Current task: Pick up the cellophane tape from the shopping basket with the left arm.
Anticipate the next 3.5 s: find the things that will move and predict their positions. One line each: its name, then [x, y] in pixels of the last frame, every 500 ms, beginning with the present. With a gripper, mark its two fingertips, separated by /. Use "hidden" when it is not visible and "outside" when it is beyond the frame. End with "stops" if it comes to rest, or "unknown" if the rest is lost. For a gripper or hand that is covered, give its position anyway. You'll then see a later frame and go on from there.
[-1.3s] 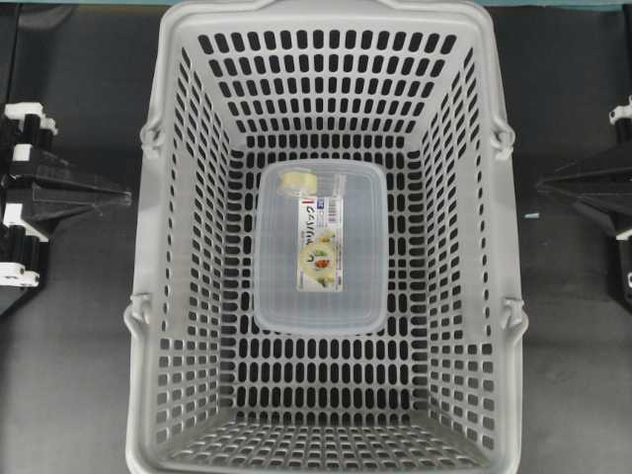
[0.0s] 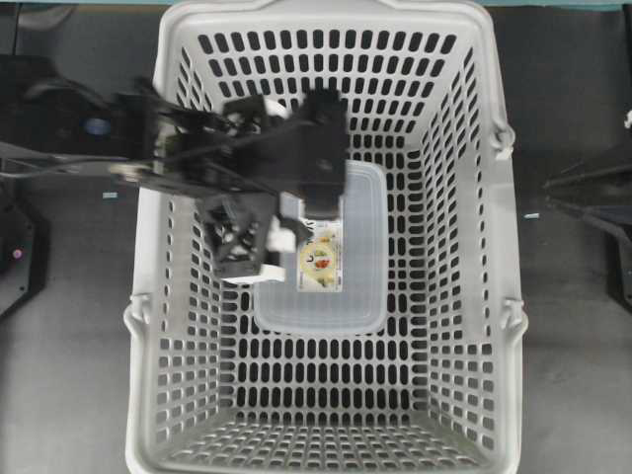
yellowish cellophane tape roll: [318, 261] [318, 261] [318, 261] [322, 253] [326, 239] [324, 220] stops
left gripper: [299, 180]/[299, 233] [316, 208]/[316, 266] [316, 224]/[316, 279] [317, 228]/[317, 273] [320, 221]/[320, 257] [319, 199]/[319, 241] stops
right gripper: [543, 184]/[545, 197] [545, 166]/[552, 214] [547, 163]/[555, 215] stops

